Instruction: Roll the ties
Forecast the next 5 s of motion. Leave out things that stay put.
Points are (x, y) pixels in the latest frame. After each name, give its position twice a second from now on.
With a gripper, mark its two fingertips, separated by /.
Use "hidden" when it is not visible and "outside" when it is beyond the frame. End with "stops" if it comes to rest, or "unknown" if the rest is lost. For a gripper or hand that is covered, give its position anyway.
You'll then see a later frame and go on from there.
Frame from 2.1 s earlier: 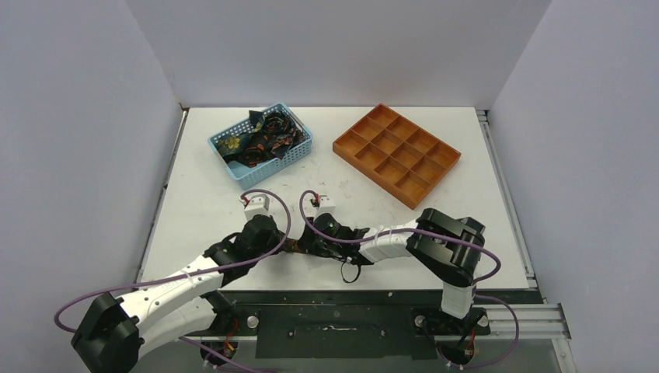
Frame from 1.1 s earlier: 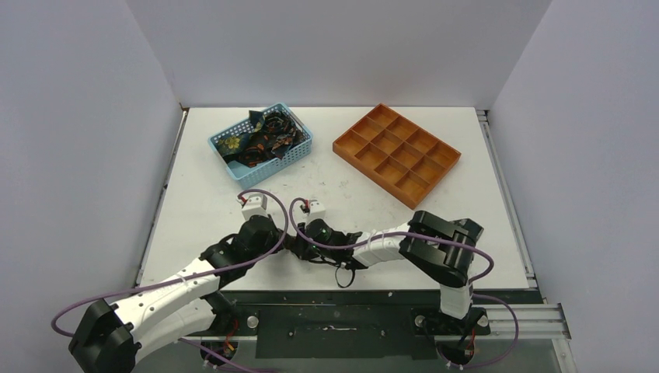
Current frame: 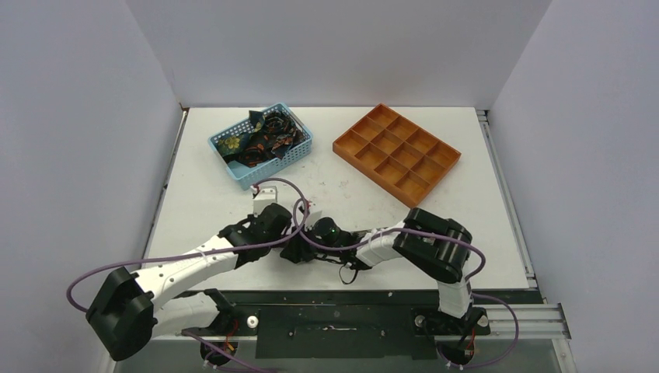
robot's left gripper: (274, 233)/(274, 233) (283, 232)/(283, 232) (292, 238)/(296, 238) (291, 232)/(310, 234) (263, 235)/(278, 229) (264, 239)/(275, 230) (266, 240)/(278, 230) (273, 242)/(285, 231) (277, 235)/(290, 226) (284, 240)/(296, 234) (288, 241)/(297, 237)
robot's right gripper: (281, 255)/(288, 252) (313, 258)/(318, 256) (327, 258)/(334, 255) (330, 257)/(340, 254) (299, 236)/(304, 234) (291, 236)/(294, 235) (300, 238)/(302, 238) (304, 239)/(305, 239) stops

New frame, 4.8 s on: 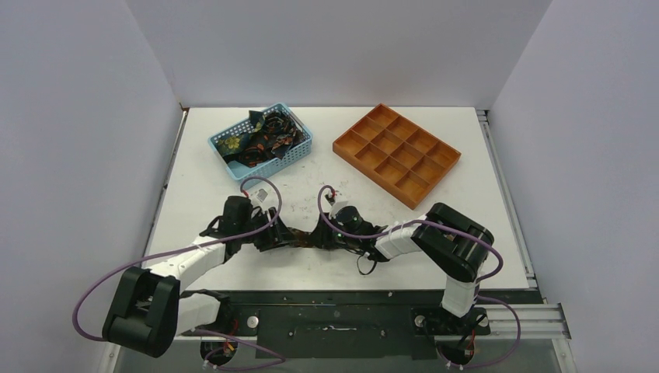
dark orange-patterned tie: (372, 236) (372, 236) (362, 236) (352, 236) (337, 235) stops
robot's left gripper: (287, 242)/(296, 238) (290, 237)/(298, 234) (294, 236)/(295, 236) (277, 230)/(279, 230) (255, 226)/(256, 226) (261, 234)/(263, 235) (268, 233)/(281, 239) (268, 225)/(294, 229) (235, 236)/(254, 217) (239, 237)/(253, 217) (239, 239)/(254, 219)
robot's right gripper: (308, 239)/(310, 239) (308, 239)/(310, 239) (308, 239)/(311, 238) (330, 238)/(335, 237) (350, 243)/(355, 242) (357, 243)/(362, 243) (359, 244)/(364, 244) (355, 244)/(365, 243) (298, 236)/(308, 233) (284, 238)/(294, 236) (279, 233)/(290, 230)

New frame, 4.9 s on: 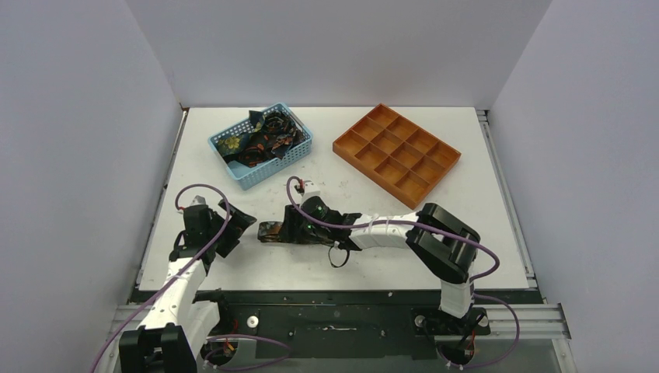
robot's left gripper: (240, 238)/(254, 219) (236, 239)/(251, 218) (238, 237)/(254, 217) (248, 236)/(264, 218) (259, 237)/(277, 224) (265, 237)/(280, 227) (269, 233)/(280, 226) (276, 235)/(287, 229) (283, 233)/(285, 232) (276, 232)/(279, 231) (270, 224)/(273, 224)
robot's right gripper: (280, 233)/(291, 230) (281, 229)/(294, 227) (279, 229)/(290, 228) (289, 231)/(296, 231) (293, 231)/(298, 231) (296, 232)/(301, 231) (299, 233)/(303, 232) (299, 234)/(303, 234) (299, 234)/(303, 234) (313, 233)/(326, 232) (341, 250)/(354, 248)

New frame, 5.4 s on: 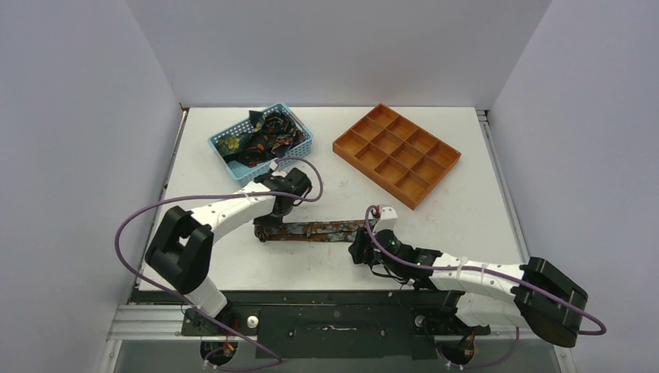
robot's left gripper: (260, 224)/(263, 225) (273, 229)/(278, 231) (277, 231)/(295, 237) (283, 225)/(304, 229) (234, 226)/(257, 212) (244, 231)/(261, 215) (252, 230)/(268, 215) (269, 226)/(289, 218) (272, 226)/(291, 222) (285, 226)/(293, 223) (289, 223)/(290, 223)
robot's right gripper: (350, 249)/(363, 247) (361, 247)/(375, 246) (364, 247)/(378, 246) (358, 249)/(376, 247) (309, 235)/(324, 232) (283, 232)/(297, 229) (294, 232)/(305, 230) (298, 229)/(308, 228) (301, 228)/(311, 227) stops

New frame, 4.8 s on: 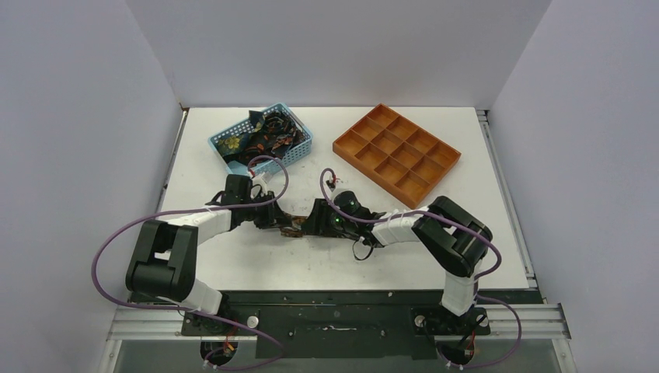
dark orange-patterned tie: (334, 229) (319, 225) (305, 221) (295, 221) (297, 221) (298, 221) (300, 221) (305, 221) stops
robot's left gripper: (290, 223)/(291, 223) (274, 219)/(275, 219) (253, 221)/(255, 221) (249, 216)/(250, 217) (265, 222)/(266, 223) (258, 216)/(260, 217) (262, 219)/(264, 221) (262, 217)/(278, 226) (272, 210)/(297, 218) (248, 228)/(263, 220) (266, 248)/(270, 244)
robot's right gripper: (303, 226)/(313, 226) (322, 228)/(334, 227) (354, 247)/(366, 246) (360, 248)/(374, 247) (363, 249)/(376, 248) (364, 250)/(377, 249) (364, 250)/(377, 249) (364, 250)/(379, 249) (362, 243)/(378, 242) (328, 208)/(342, 207) (290, 191)/(300, 189)

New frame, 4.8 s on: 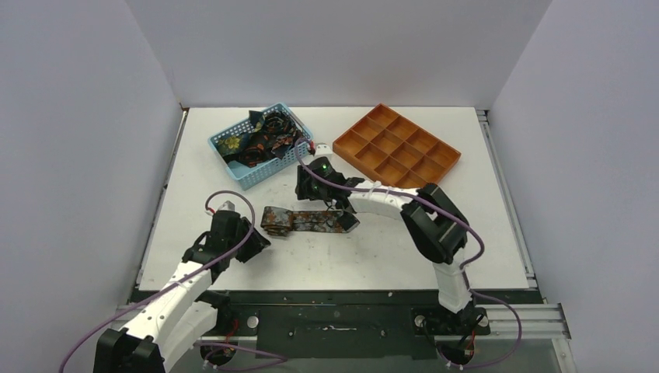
dark orange-patterned tie: (309, 222) (309, 222) (309, 222) (310, 221) (312, 220) (313, 220) (313, 221) (320, 222) (326, 224) stops
robot's left gripper: (263, 247)/(269, 243) (273, 243)/(275, 242) (276, 237)/(277, 237) (278, 232)/(278, 232) (280, 232)/(280, 231) (269, 235)/(272, 232) (252, 212)/(258, 206) (249, 213)/(258, 204) (244, 200)/(260, 182) (255, 206)/(268, 190) (256, 216)/(269, 201)
robot's right gripper: (296, 190)/(308, 189) (282, 193)/(291, 190) (278, 201)/(285, 197) (277, 207)/(283, 203) (280, 205)/(288, 200) (311, 184)/(325, 183) (330, 215)/(341, 213) (344, 225)/(356, 224) (328, 218)/(345, 217) (322, 231)/(336, 229) (318, 193)/(333, 192)

